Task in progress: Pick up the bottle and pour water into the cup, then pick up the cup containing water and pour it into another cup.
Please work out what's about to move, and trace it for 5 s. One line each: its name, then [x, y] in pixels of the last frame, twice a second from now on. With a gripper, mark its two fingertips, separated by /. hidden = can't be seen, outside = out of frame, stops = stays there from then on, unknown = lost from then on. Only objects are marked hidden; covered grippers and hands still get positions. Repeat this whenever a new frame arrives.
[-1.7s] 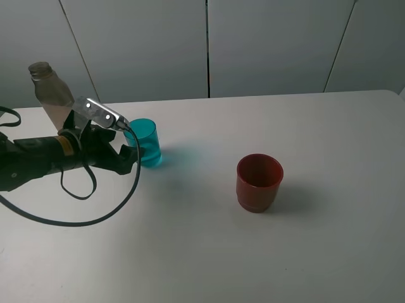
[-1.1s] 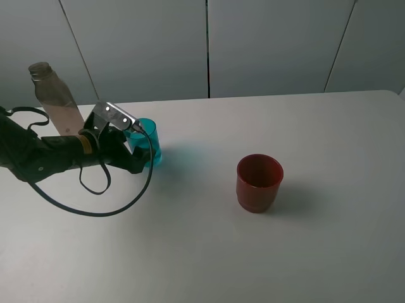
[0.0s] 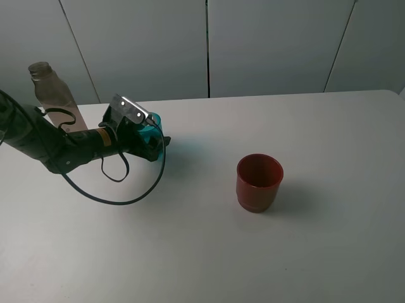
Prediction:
teal translucent cup: [149, 135] [150, 134] [151, 133] [151, 133] [151, 133] [151, 133] [151, 133] [152, 132] [153, 130] [153, 127] [152, 115]
black robot gripper: [170, 138]/[140, 122] [171, 137]/[141, 122] [171, 135]/[141, 121] [171, 133]/[142, 121] [171, 133]/[141, 121] [170, 133]/[141, 121] [170, 133]/[140, 121] [172, 133]/[142, 123] [172, 133]/[142, 123] [172, 130]/[142, 120] [172, 121]/[141, 108]

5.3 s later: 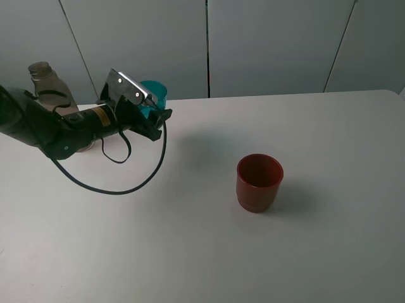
teal translucent cup: [153, 104] [173, 99] [199, 112] [215, 123] [218, 128] [221, 134] [230, 139] [239, 142] [245, 145] stops
black robot gripper: [172, 111]/[141, 95] [192, 112]/[164, 88] [215, 131]/[190, 99] [226, 145]/[205, 106] [224, 153]/[209, 107] [222, 162]/[216, 111] [226, 165]/[226, 113] [232, 167]/[237, 115] [236, 168]/[245, 117] [231, 168]/[244, 117] [230, 168]/[247, 118]

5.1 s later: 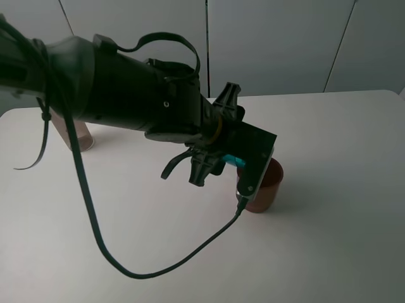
teal translucent cup: [244, 146] [248, 140] [246, 138] [245, 131] [247, 124] [250, 119] [255, 118] [255, 117] [235, 114] [215, 111] [198, 110]
black robot gripper: [230, 169]/[248, 119] [231, 162]/[253, 113] [227, 160]/[256, 112] [226, 156]/[260, 108] [229, 151]/[267, 105] [231, 147]/[271, 102] [241, 148]/[266, 95] [253, 143]/[248, 89] [240, 131]/[226, 92] [228, 120]/[205, 96] [216, 111]/[186, 101]

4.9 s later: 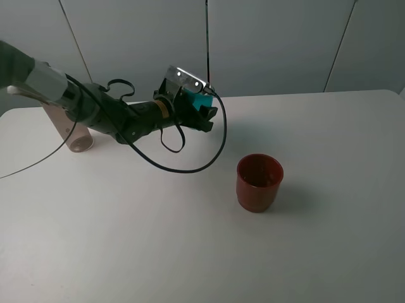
teal translucent cup: [198, 109] [196, 115] stops
black robot gripper: [217, 110]/[187, 100] [213, 115]/[183, 108] [210, 118]/[180, 111] [212, 120]/[179, 111] [212, 122]/[175, 107] [204, 120]/[170, 103] [183, 104]/[148, 76] [138, 89]/[105, 60] [53, 106]/[34, 82] outside outside

